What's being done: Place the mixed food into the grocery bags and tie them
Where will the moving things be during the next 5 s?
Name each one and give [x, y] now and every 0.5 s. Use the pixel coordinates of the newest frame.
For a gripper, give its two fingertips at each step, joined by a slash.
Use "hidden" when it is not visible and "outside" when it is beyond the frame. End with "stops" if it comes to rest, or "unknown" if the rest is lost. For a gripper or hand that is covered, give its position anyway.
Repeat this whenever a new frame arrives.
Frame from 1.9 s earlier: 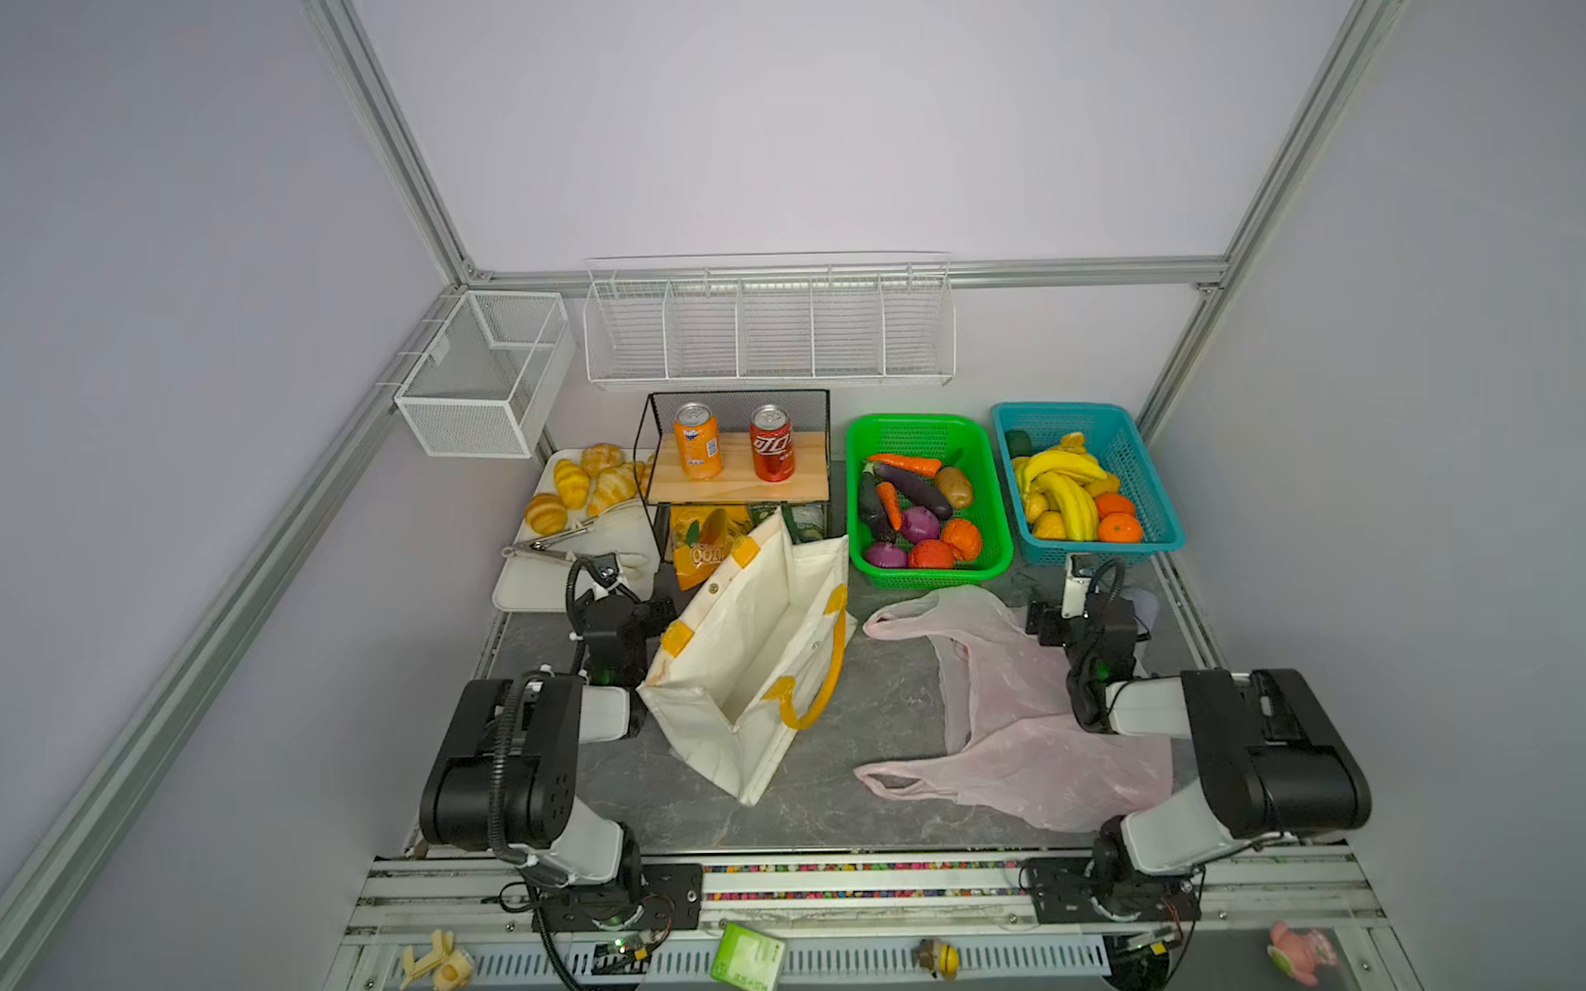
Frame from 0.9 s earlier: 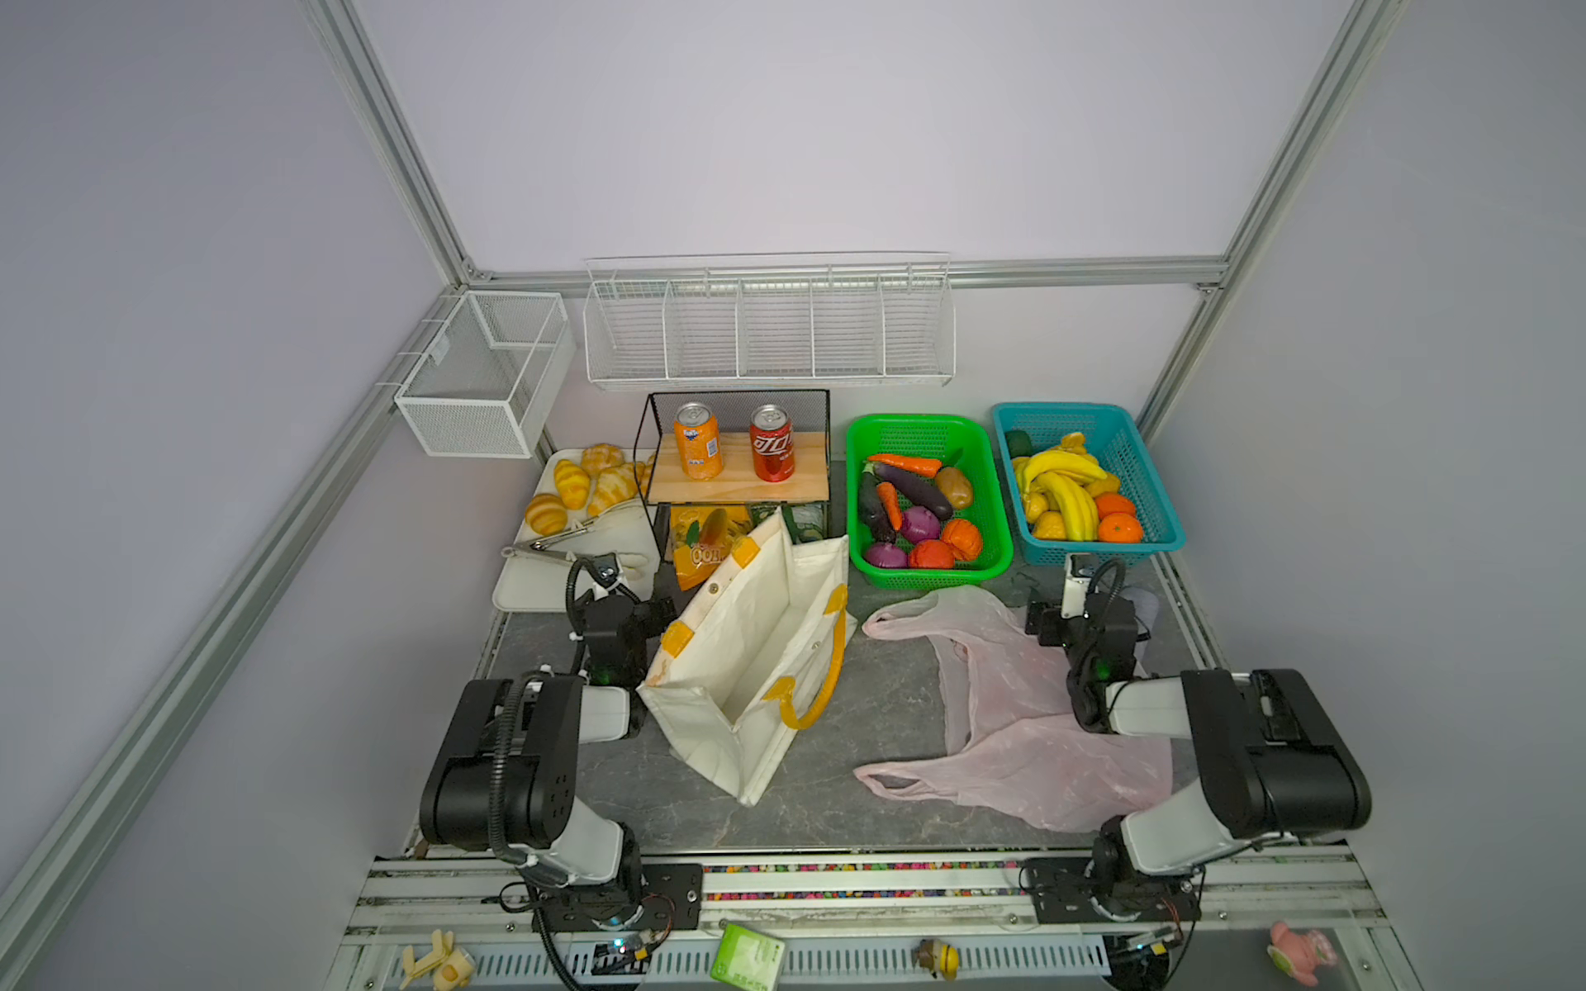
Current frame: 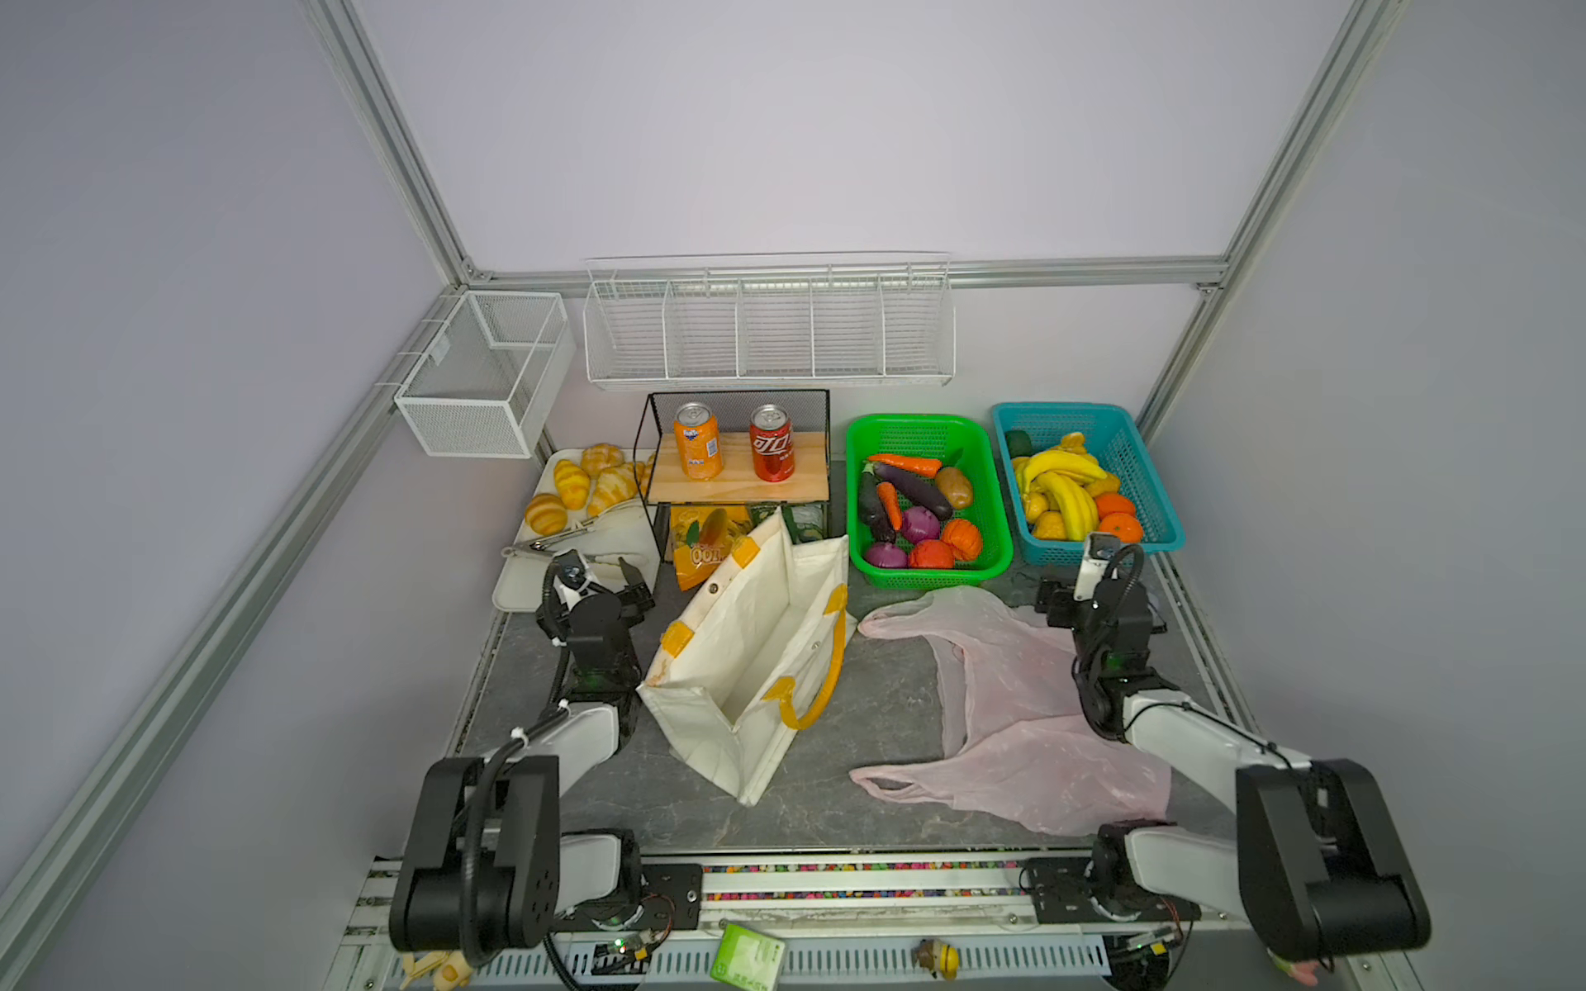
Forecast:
cream tote bag with yellow handles: [748, 657] [748, 657] [749, 657] [751, 659] [813, 659] [862, 659] [859, 659] [871, 657] stops
pink plastic bag: [1023, 718] [1023, 718] [1023, 718] [1023, 718] [1044, 723] [1062, 726] [1069, 729] [1079, 730] stops
left gripper: [560, 562]/[632, 565] [560, 525]/[627, 535] [723, 561]/[723, 597] [736, 602]/[736, 612] [798, 614]/[798, 624] [847, 622]/[847, 632] [843, 608]/[843, 619] [779, 564]/[783, 586] [714, 523]/[724, 555] [739, 502]/[751, 532] [771, 453]/[780, 486]
right gripper: [1043, 582]/[1120, 572] [988, 536]/[1051, 536] [836, 587]/[854, 617] [828, 590]/[830, 600] [886, 566]/[889, 576] [930, 552]/[935, 563] [924, 577]/[927, 589] stops

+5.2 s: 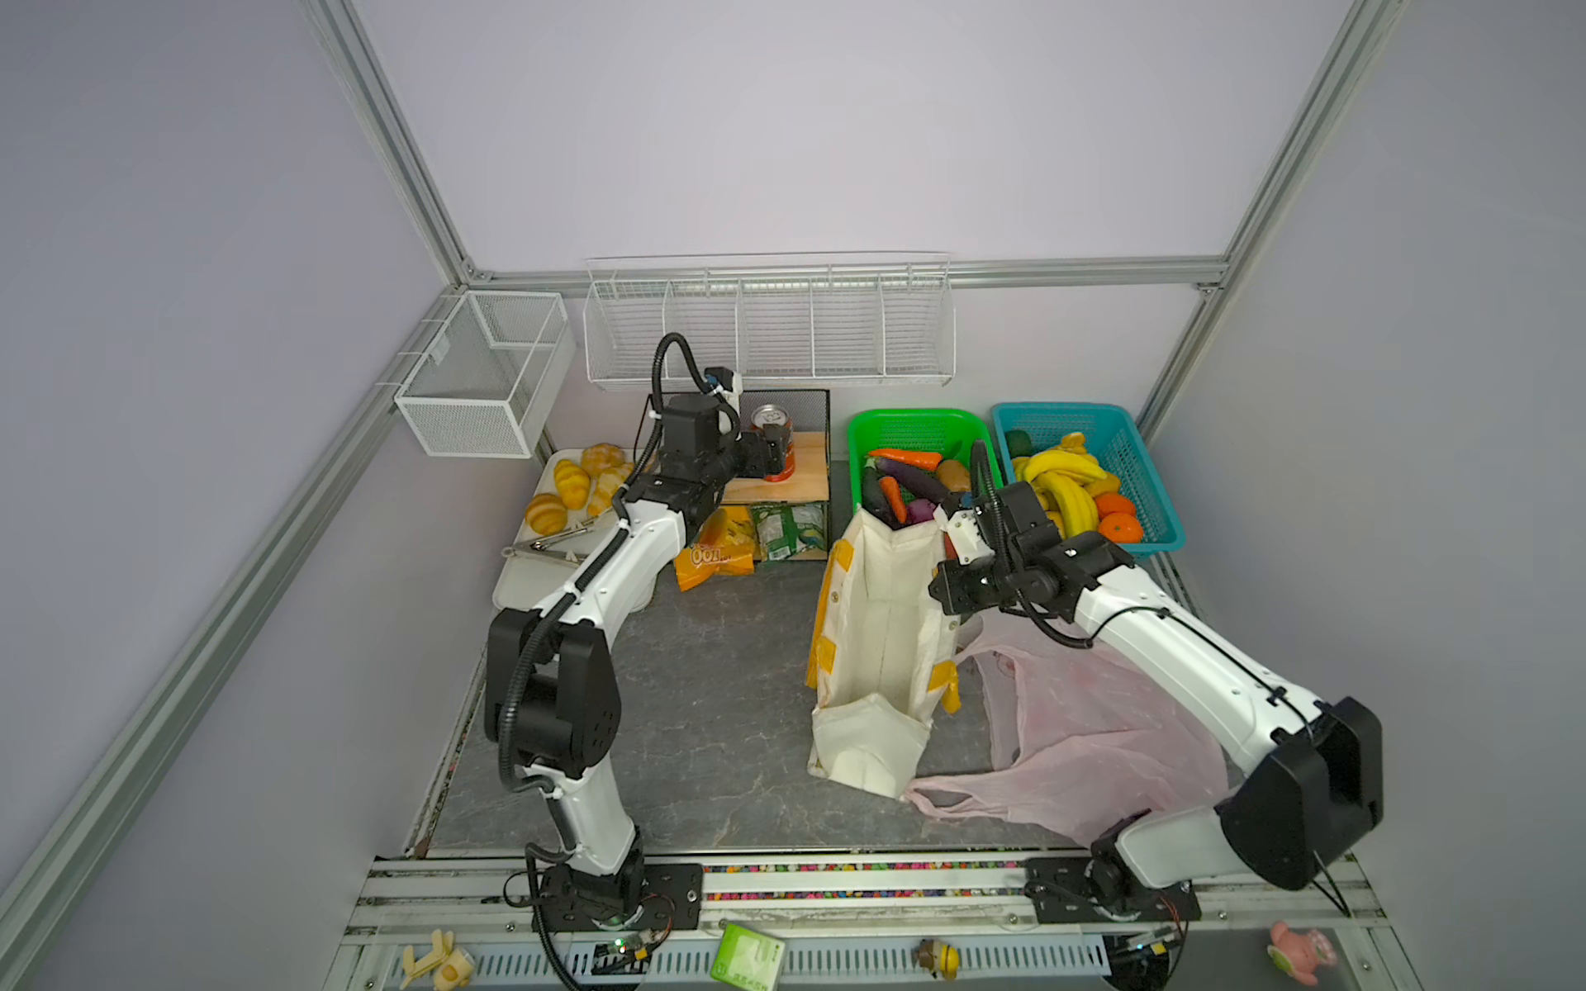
red cola can: [771, 443] [772, 441] [775, 457] [786, 503] [845, 559] [894, 602] [901, 593] [900, 607] hidden hidden [904, 600]
left gripper: [783, 431]/[788, 466] [788, 427]/[790, 459] [790, 442]/[791, 474] [804, 491]/[800, 520] [865, 547]/[853, 577] [917, 589]/[896, 619] [926, 581]/[900, 610] [923, 594]/[895, 621] [926, 587]/[898, 616] [923, 572]/[902, 609] [920, 558]/[906, 603]

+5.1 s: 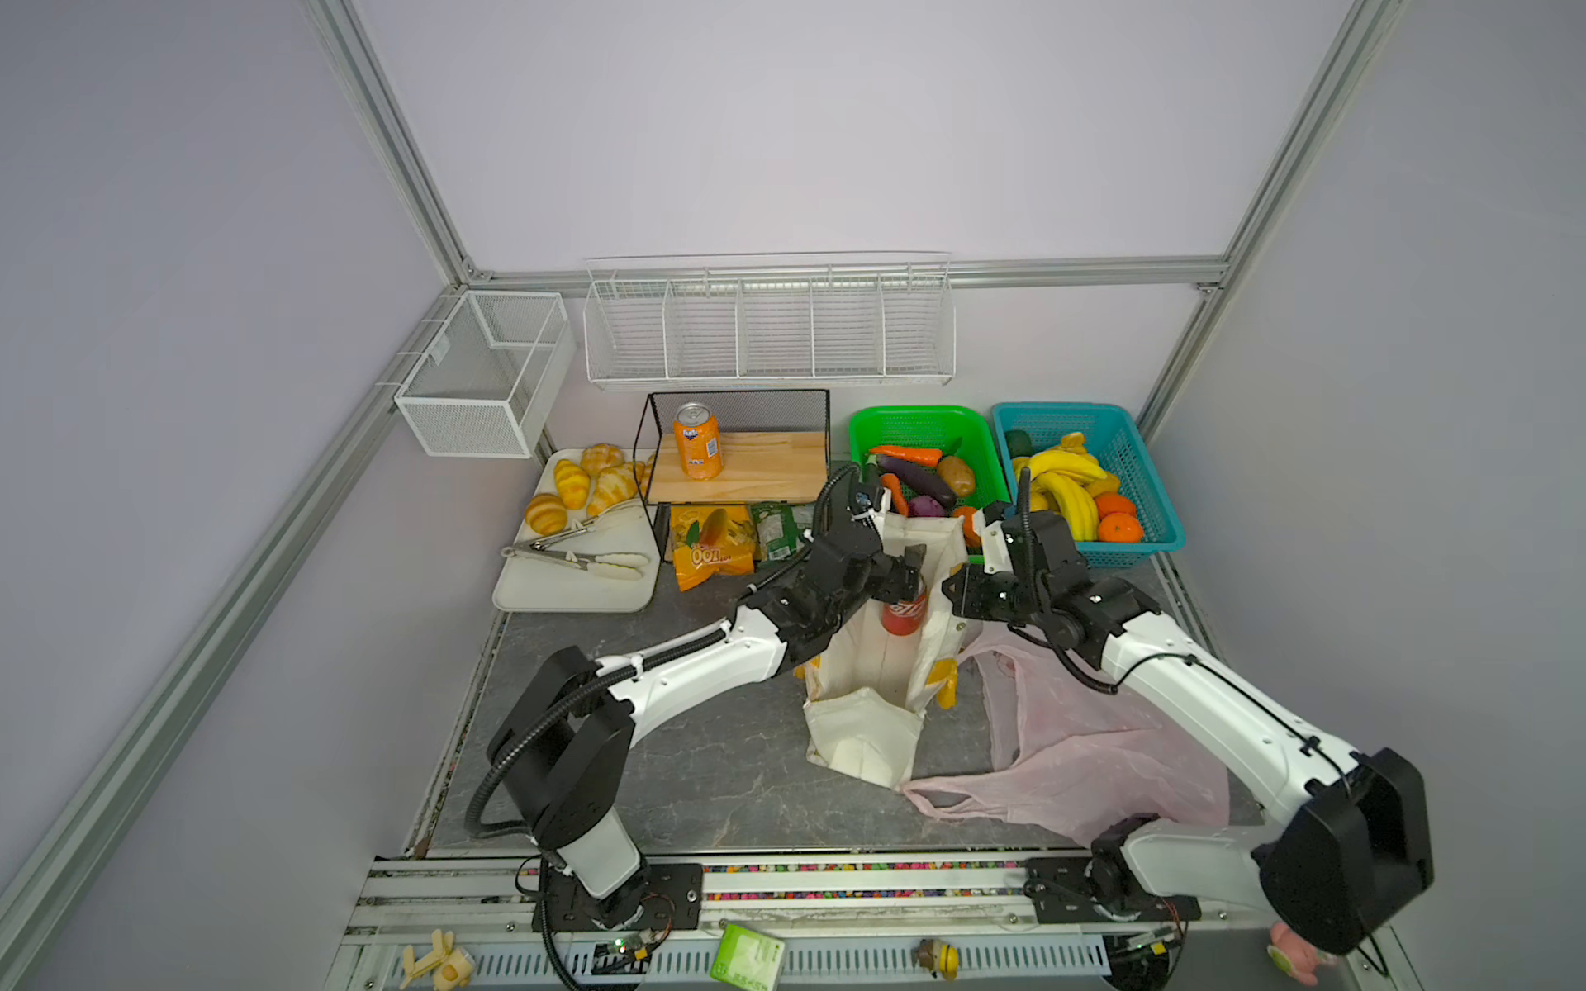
orange soda can: [699, 441] [699, 441] [699, 441] [699, 441] [699, 441] [717, 480] [807, 539] [881, 587] [897, 610] [909, 629] [904, 629]
left gripper: [919, 555]/[907, 602] [851, 499]/[841, 549] [716, 429]/[723, 472] [714, 410]/[721, 455] [714, 415]/[719, 451] [734, 455]/[735, 490] [827, 523]/[816, 557] [905, 576]/[883, 610] [926, 599]/[898, 629] [942, 617]/[909, 644] [931, 614]/[901, 643]

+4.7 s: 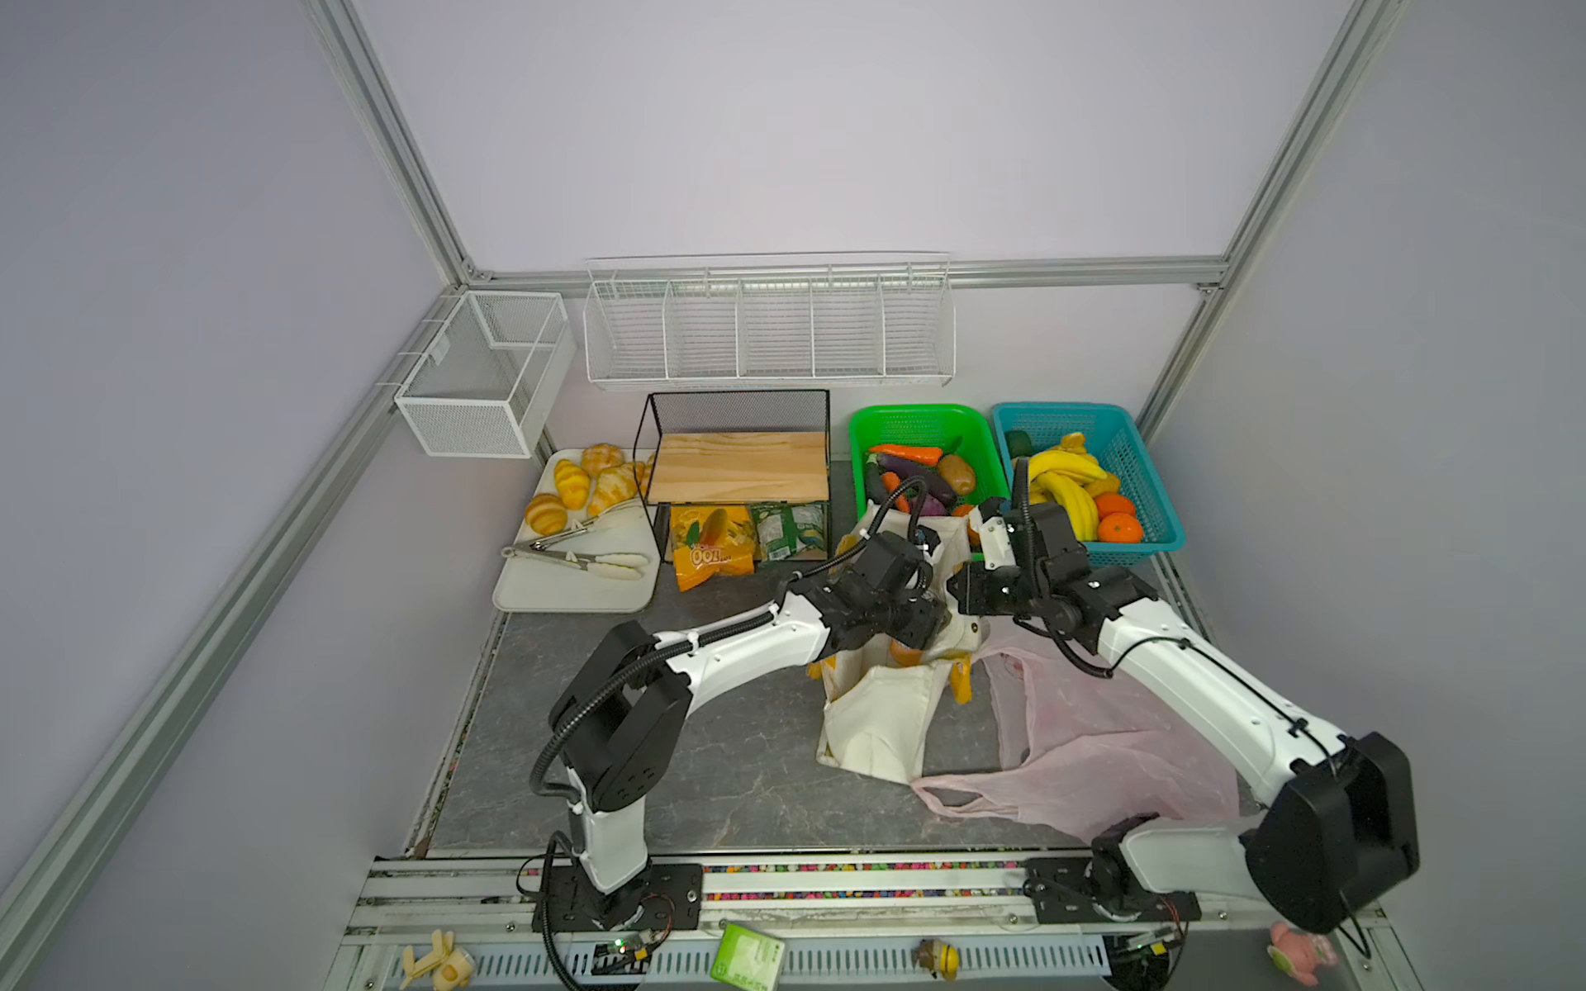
cream tote bag with yellow handles: [895, 647] [890, 647] [895, 647] [887, 647] [882, 647] [884, 647] [885, 647] [882, 645] [880, 644] [869, 646] [809, 642]
red cola can: hidden hidden hidden [907, 597] [907, 597] [911, 595] [910, 595] [909, 596] [909, 597] [903, 599] [840, 597]
orange soda can: [909, 629] [900, 629] [904, 632] [885, 634] [870, 647] [873, 643] [872, 639] [870, 629] [870, 624] [863, 626] [804, 633]
left gripper: [942, 617]/[909, 644] [924, 612]/[895, 642] [934, 617]/[904, 647] [907, 614]/[880, 642] [900, 629]/[865, 652] [905, 624]/[867, 648] [917, 603]/[885, 635] [902, 563]/[876, 610] [839, 567]/[822, 618] [804, 596]/[800, 615] [738, 606]/[736, 619]
right gripper: [947, 580]/[949, 590] [947, 580]/[949, 590] [947, 582]/[949, 592] [947, 577]/[949, 587] [947, 577]/[949, 587] [947, 577]/[949, 587] [947, 577]/[949, 587] [947, 577]/[949, 587] [947, 577]/[949, 587] [940, 577]/[943, 587] [883, 575]/[886, 585]

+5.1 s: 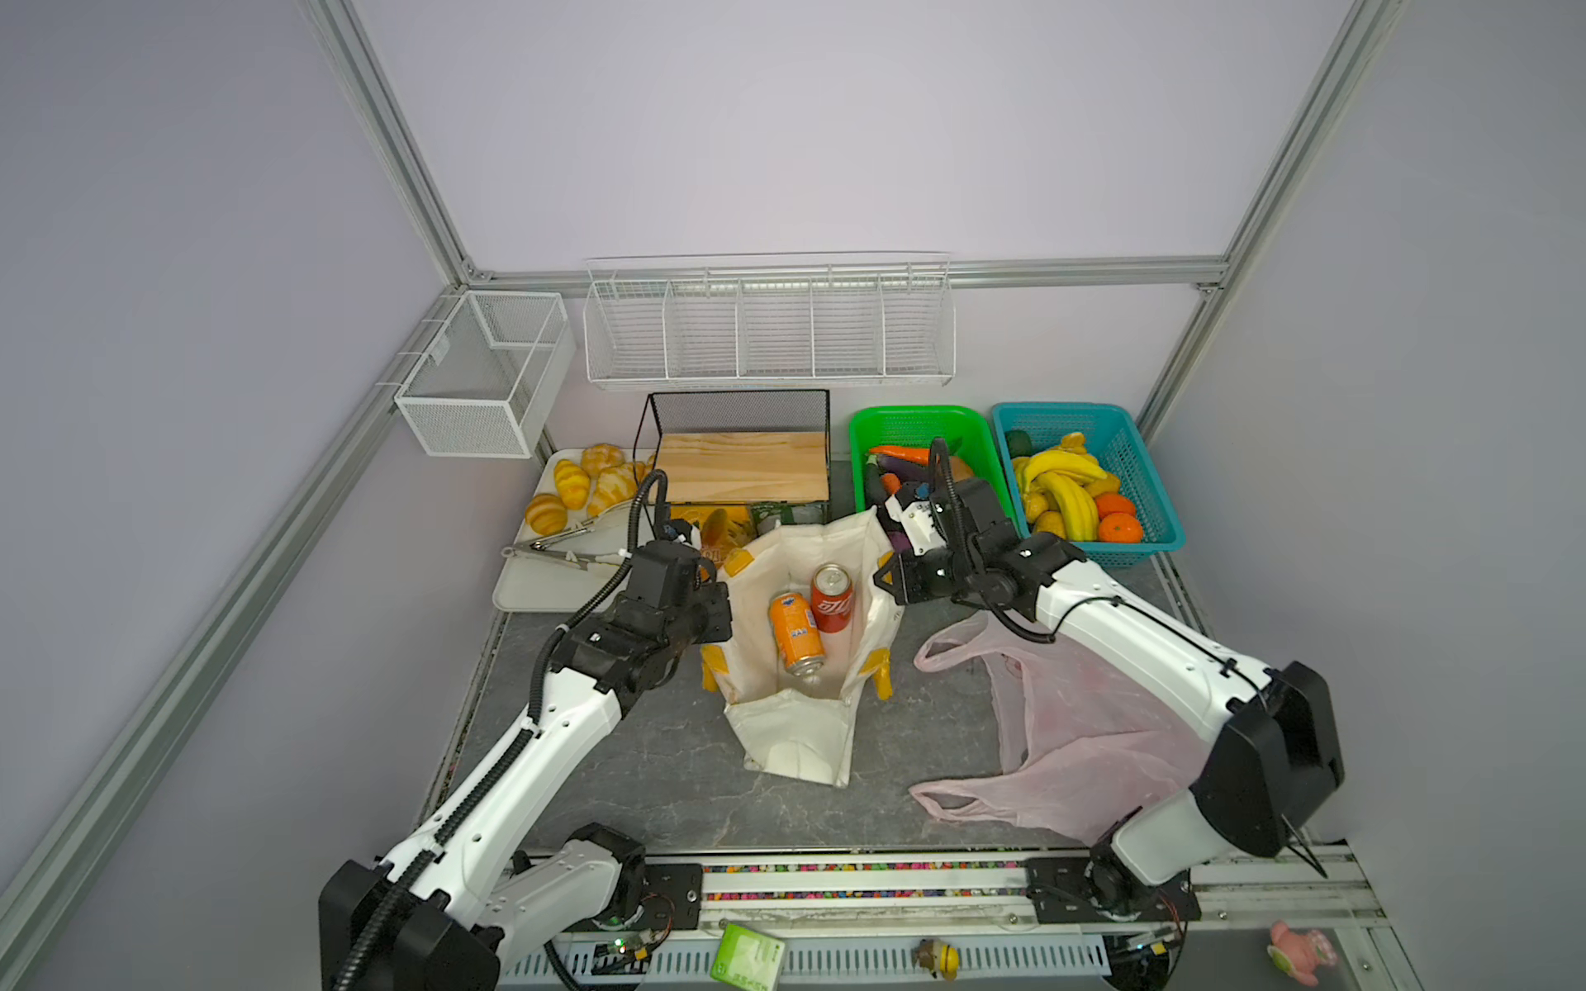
pink plastic bag: [1093, 728] [1093, 728] [1093, 728] [1093, 728] [1093, 728] [1093, 728] [1093, 726] [1053, 666] [998, 584] [972, 560] [962, 557]
left gripper: [729, 607]/[726, 619] [722, 600]/[721, 615] [730, 573]/[726, 615] [755, 546]/[749, 595] [820, 518]/[803, 572] [825, 518]/[803, 572] [825, 518]/[803, 572] [856, 525]/[828, 577] [898, 535]/[863, 583] [933, 531]/[896, 579] [948, 523]/[916, 565]
right gripper: [875, 575]/[877, 585] [844, 557]/[847, 568] [840, 545]/[857, 571] [887, 548]/[906, 587] [984, 602]/[986, 644] [999, 654]/[1001, 694] [1001, 669]/[1004, 691] [1010, 616]/[1015, 630] [1023, 535]/[1029, 547] [1010, 509]/[1018, 520] [1000, 508]/[1007, 518]

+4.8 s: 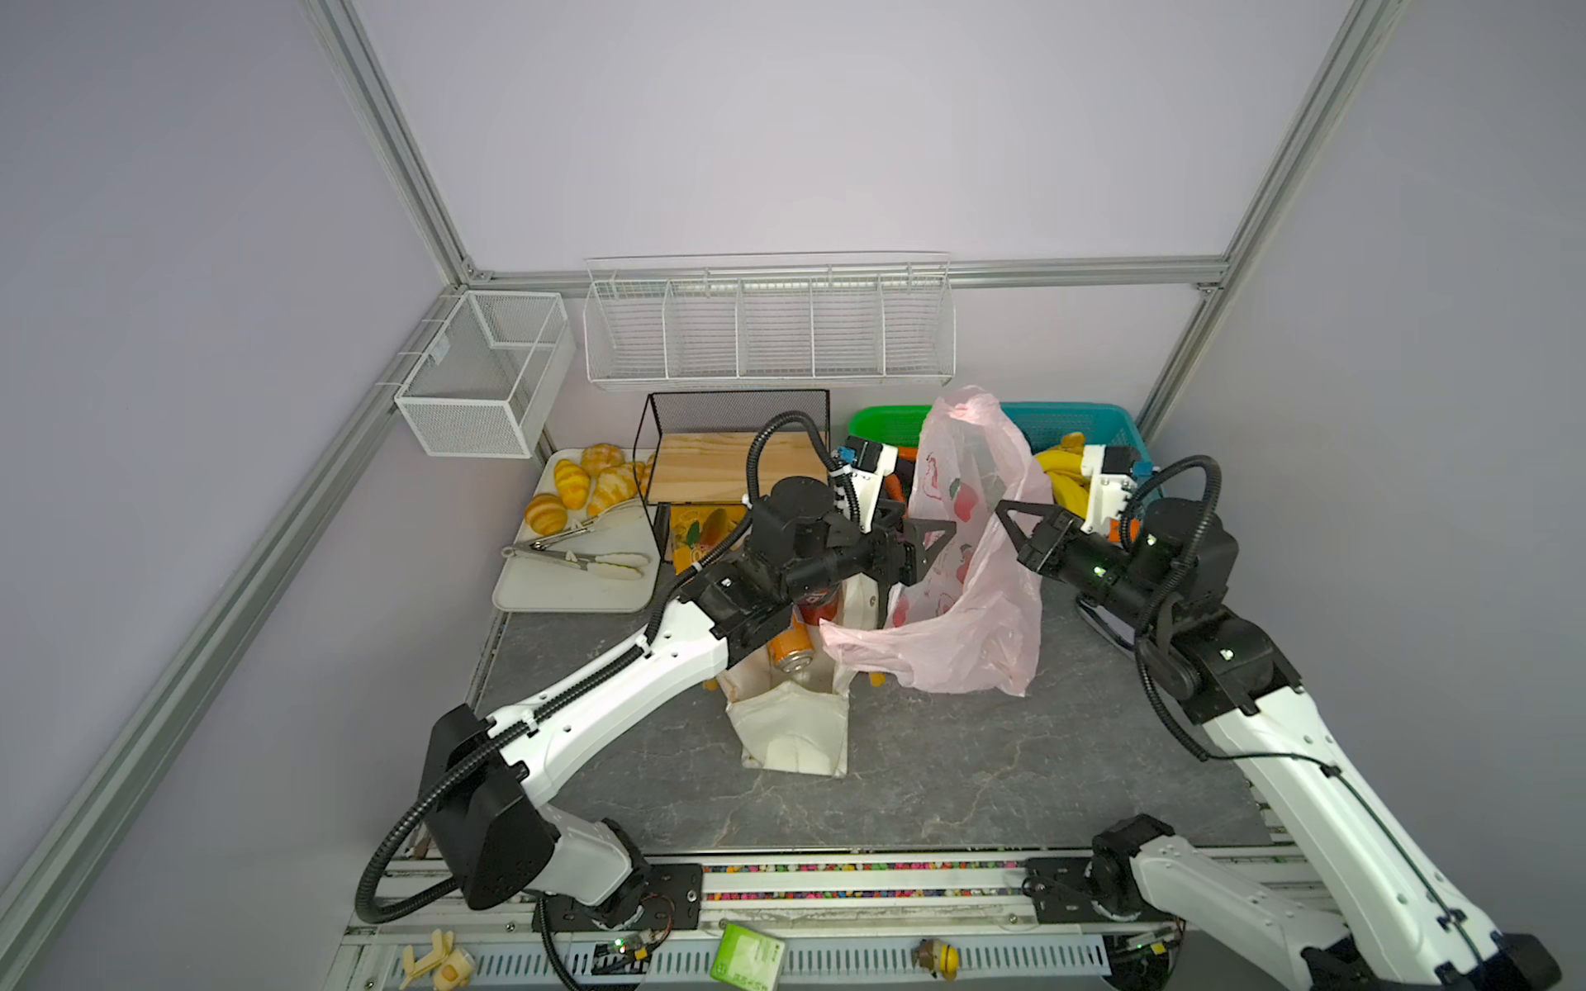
pink plastic bag: [961, 557] [963, 557] [966, 559] [955, 583] [936, 600] [928, 598] [922, 593] [923, 592] [931, 599] [924, 596] [918, 594]
left gripper: [954, 525]/[917, 575] [935, 518]/[915, 545] [919, 525]/[913, 536] [910, 542]/[907, 549] [899, 553]/[897, 561] [887, 548]/[885, 555] [875, 538]/[872, 546] [866, 535]/[863, 542] stops
right gripper: [996, 505]/[1004, 515] [1009, 512]/[1014, 522] [1025, 533]/[1030, 543] [1013, 562]/[1018, 572] [987, 576]/[991, 586] [987, 576]/[992, 586] [994, 574]/[999, 583] [1005, 573]/[1009, 584] [1020, 574]/[1023, 588] [984, 573]/[997, 594] [959, 572]/[991, 613]

